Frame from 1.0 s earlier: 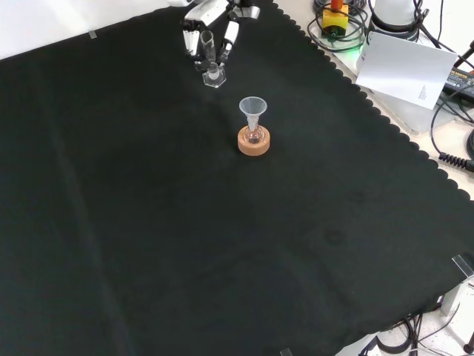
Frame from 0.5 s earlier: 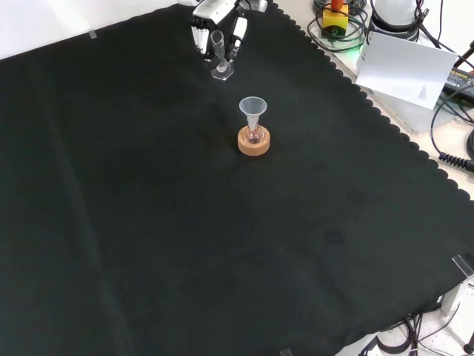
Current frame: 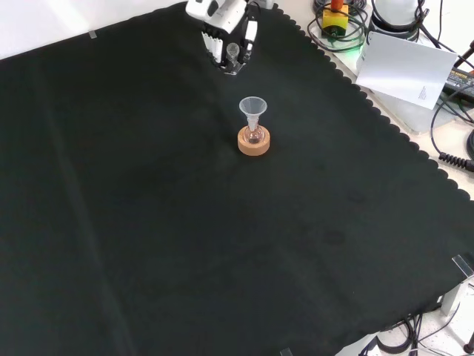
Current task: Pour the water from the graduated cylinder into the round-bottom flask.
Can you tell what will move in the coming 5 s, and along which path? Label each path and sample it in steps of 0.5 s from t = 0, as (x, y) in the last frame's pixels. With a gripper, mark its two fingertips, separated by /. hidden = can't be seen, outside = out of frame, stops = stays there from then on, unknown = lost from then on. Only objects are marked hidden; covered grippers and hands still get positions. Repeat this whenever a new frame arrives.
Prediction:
clear graduated cylinder: (233, 57) (242, 58) (243, 59) (244, 63) (245, 65) (245, 65) (245, 65) (245, 65) (245, 66) (246, 68) (248, 70)
robot gripper: (226, 67)/(240, 64) (234, 69)/(248, 65) (235, 70)/(249, 67) (236, 74)/(250, 70) (237, 74)/(251, 70) (237, 73)/(251, 69) stops

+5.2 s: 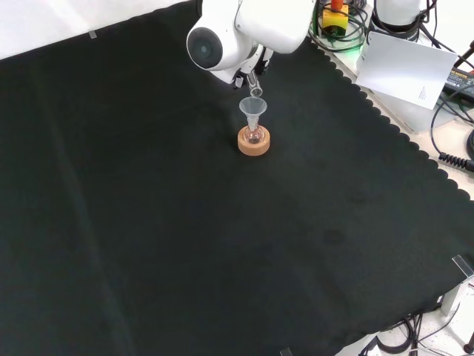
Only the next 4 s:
clear graduated cylinder: (249, 70) (250, 73) (249, 70) (250, 72) (251, 75) (251, 74) (250, 72) (247, 65) (244, 57)

